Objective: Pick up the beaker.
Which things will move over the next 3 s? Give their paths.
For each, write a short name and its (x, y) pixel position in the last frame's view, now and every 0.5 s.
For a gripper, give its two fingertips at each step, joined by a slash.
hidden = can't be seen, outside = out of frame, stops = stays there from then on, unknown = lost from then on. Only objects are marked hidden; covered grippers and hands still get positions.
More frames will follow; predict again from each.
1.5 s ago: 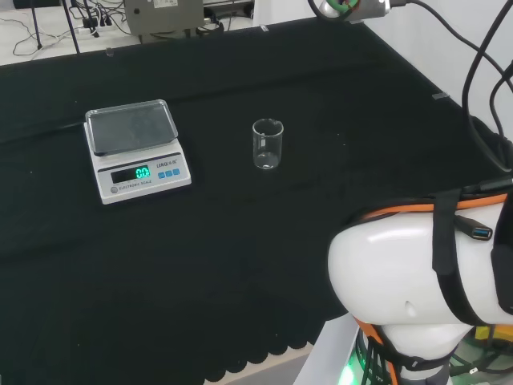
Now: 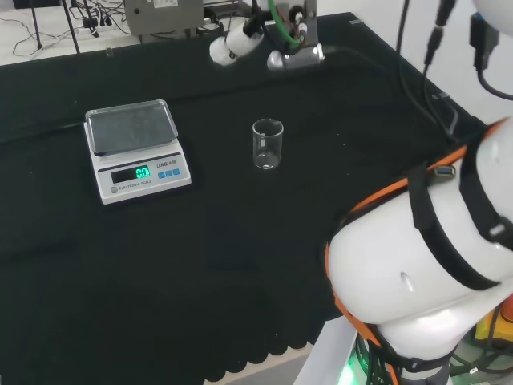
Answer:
robot gripper: (219, 53)/(273, 62) (237, 91)/(288, 95) (244, 102)/(293, 106) (241, 119)/(287, 120) (244, 142)/(286, 140) (248, 146)/(285, 146) (253, 151)/(283, 152)

